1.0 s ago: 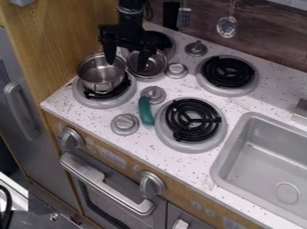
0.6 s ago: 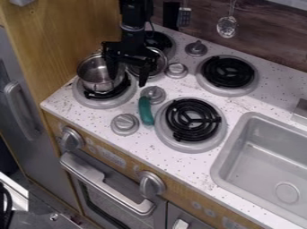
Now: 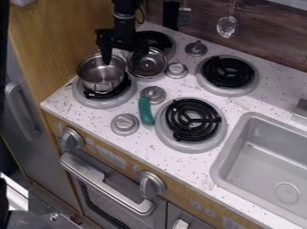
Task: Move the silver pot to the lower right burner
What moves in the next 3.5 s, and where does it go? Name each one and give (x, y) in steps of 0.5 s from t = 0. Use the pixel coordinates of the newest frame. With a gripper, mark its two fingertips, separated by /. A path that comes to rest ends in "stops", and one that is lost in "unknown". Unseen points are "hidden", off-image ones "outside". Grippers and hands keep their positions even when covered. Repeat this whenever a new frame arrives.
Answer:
silver pot: (101, 73) (101, 73) (95, 76) (108, 73) (144, 94) (171, 111) (187, 118) (200, 124)
black gripper: (107, 65)/(133, 67) (106, 76)/(128, 82) (110, 85)/(121, 90) (130, 82)/(136, 85) (167, 108)/(173, 112) (191, 126)/(199, 132) (203, 132)/(213, 140) (213, 138)/(224, 146)

